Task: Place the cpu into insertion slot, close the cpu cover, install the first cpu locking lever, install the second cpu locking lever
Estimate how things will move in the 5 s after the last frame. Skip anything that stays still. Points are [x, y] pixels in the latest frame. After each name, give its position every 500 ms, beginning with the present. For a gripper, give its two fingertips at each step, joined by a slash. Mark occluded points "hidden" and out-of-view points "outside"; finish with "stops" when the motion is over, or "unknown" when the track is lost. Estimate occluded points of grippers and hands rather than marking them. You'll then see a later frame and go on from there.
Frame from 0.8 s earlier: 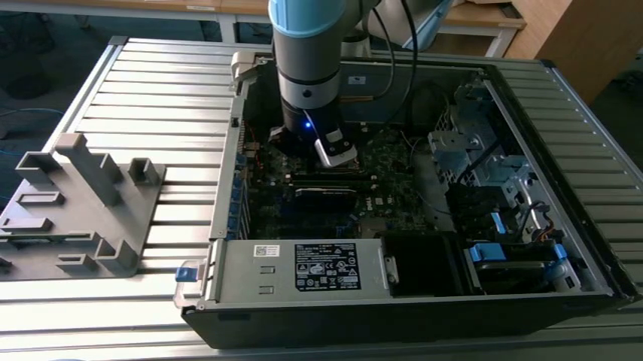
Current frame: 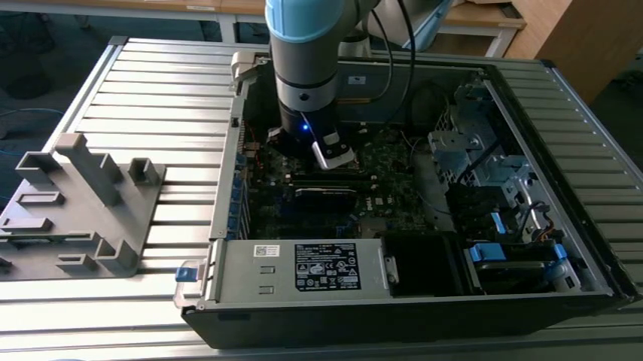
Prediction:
metal CPU socket cover: hidden hidden hidden hidden hidden [318, 151] [328, 152] [334, 154] stops
gripper: [315, 170]/[315, 170] [313, 169]/[312, 169] [312, 169]/[311, 169] [312, 168]/[311, 168] [312, 163]/[311, 163] [315, 162]/[315, 162] [327, 162]/[327, 162] [336, 161]/[335, 161] [337, 156]/[337, 156] stops

